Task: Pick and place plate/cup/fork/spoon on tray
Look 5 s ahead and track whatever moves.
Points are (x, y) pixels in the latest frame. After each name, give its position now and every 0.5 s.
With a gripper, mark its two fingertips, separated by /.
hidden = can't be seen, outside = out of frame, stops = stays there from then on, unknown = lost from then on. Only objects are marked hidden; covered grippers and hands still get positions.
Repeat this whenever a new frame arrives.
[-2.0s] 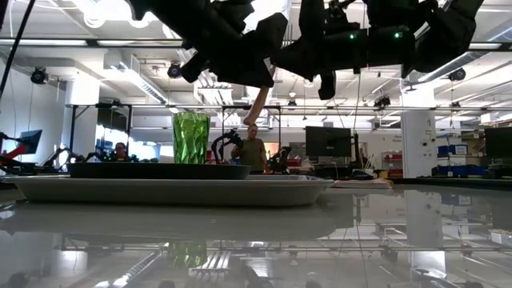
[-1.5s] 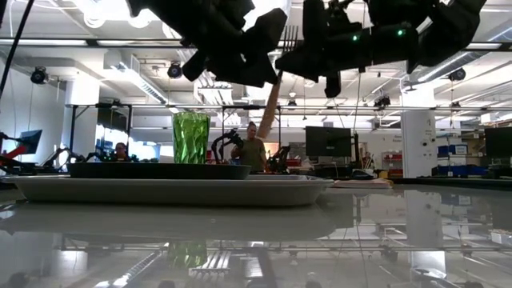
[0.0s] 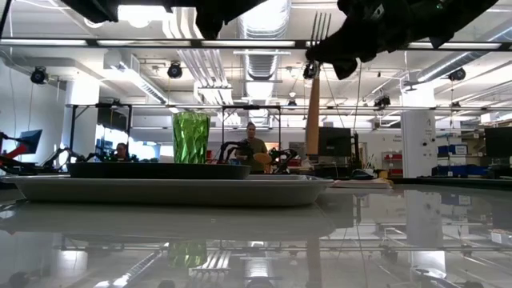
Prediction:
fork with wooden handle: (316, 84) (299, 85) (294, 90) (294, 89) (296, 89) (296, 91) (287, 96) (278, 100) (272, 103) (277, 105) (290, 98)
robot's left gripper: outside (272, 3)/outside (283, 17)/outside (294, 26)/(303, 14) (296, 26)/(296, 26) (288, 42)/(288, 42) (262, 60)/(262, 60) (257, 55)/(257, 55) (255, 52)/(255, 52) (255, 53)/(255, 53) (241, 39)/(249, 36)
robot's right gripper: (305, 50)/(305, 50) (286, 51)/(286, 51) (282, 53)/(282, 53) (282, 53)/(282, 53) (281, 56)/(281, 57) (280, 57)/(278, 65) (283, 76)/(285, 84) (268, 98)/(272, 103) (256, 94)/(262, 99) (261, 103)/(262, 103) (274, 99)/(274, 100)

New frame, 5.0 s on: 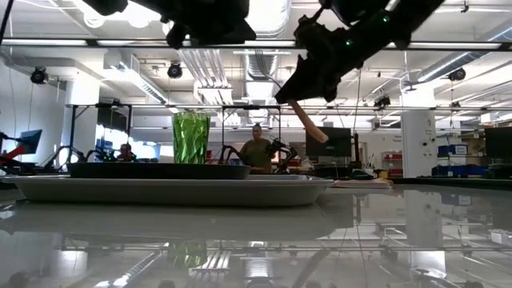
fork with wooden handle: (290, 98) (281, 94) (272, 121) (263, 148) (258, 168) (259, 174) hidden hidden hidden hidden hidden
robot's left gripper: (241, 39)/(249, 36) (213, 9)/(223, 7) (179, 9)/(188, 4) (174, 10)/(182, 5) stops
robot's right gripper: (274, 99)/(274, 100) (267, 98)/(268, 98) (256, 140)/(256, 140) (256, 164)/(255, 163) (254, 174)/(254, 173) (251, 172)/(250, 170) (247, 174)/(247, 174) (246, 178)/(246, 178) (243, 177)/(243, 177) (246, 182)/(246, 182) (243, 186)/(243, 186)

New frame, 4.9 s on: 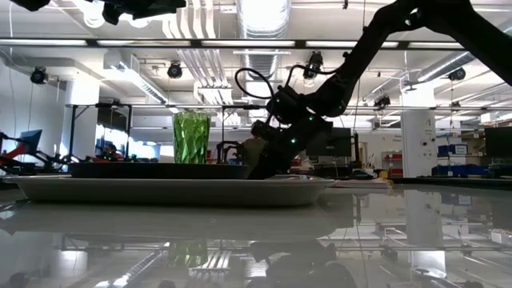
robot's left gripper: (174, 10)/(182, 5) (174, 10)/(182, 5) (174, 15)/(182, 10) (160, 41)/(164, 21) outside outside outside outside outside outside outside
robot's right gripper: (243, 187)/(243, 187) (243, 177)/(243, 177) (249, 137)/(249, 137) (270, 63)/(270, 63) (281, 50)/(281, 50) (282, 55)/(282, 55) (284, 60)/(284, 60) (285, 64)/(285, 64) (285, 63)/(285, 63) (283, 11)/(283, 12) outside

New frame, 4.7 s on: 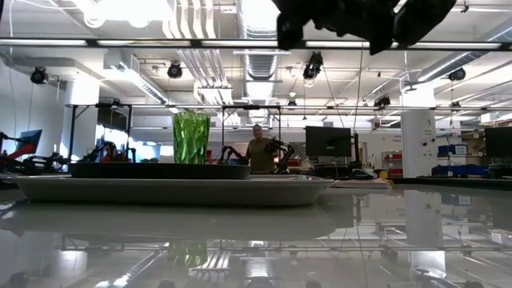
spoon with wooden handle: hidden hidden (215, 3) (217, 4) (231, 5) (260, 34) (275, 120) (263, 153) (262, 166) (264, 178) (264, 178)
robot's left gripper: outside outside outside outside outside outside (167, 22)/(174, 22) (160, 21)/(167, 22) (154, 25)/(161, 24) stops
robot's right gripper: outside outside outside outside outside outside (255, 118)/(255, 118) (249, 154)/(249, 154) (242, 167)/(243, 165) (251, 148)/(252, 146) (262, 164)/(263, 163)

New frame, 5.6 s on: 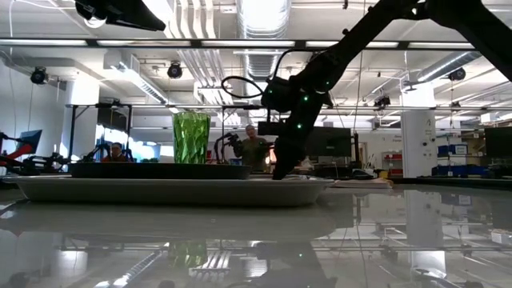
spoon with wooden handle: (264, 178) (267, 176) (279, 174) (285, 176) (286, 176) (283, 176) (280, 176) stops
robot's right gripper: (271, 186)/(271, 183) (270, 186)/(270, 185) (269, 136)/(269, 136) (284, 150)/(284, 150) (277, 185)/(277, 185) (252, 168)/(252, 168) (244, 183)/(245, 183) (237, 185)/(237, 185) (249, 164)/(249, 164) (315, 153)/(315, 153) (318, 175)/(318, 175)

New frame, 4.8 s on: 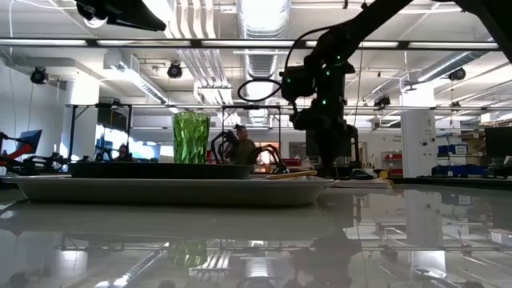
robot's right gripper: (323, 171)/(324, 171) (312, 174)/(313, 174) (311, 175)/(311, 175) (308, 172)/(308, 172) (306, 175)/(306, 175) (300, 171)/(300, 171) (275, 167)/(275, 167) (278, 187)/(278, 187) (279, 180)/(279, 180) (268, 167)/(268, 167) (247, 179)/(247, 179)

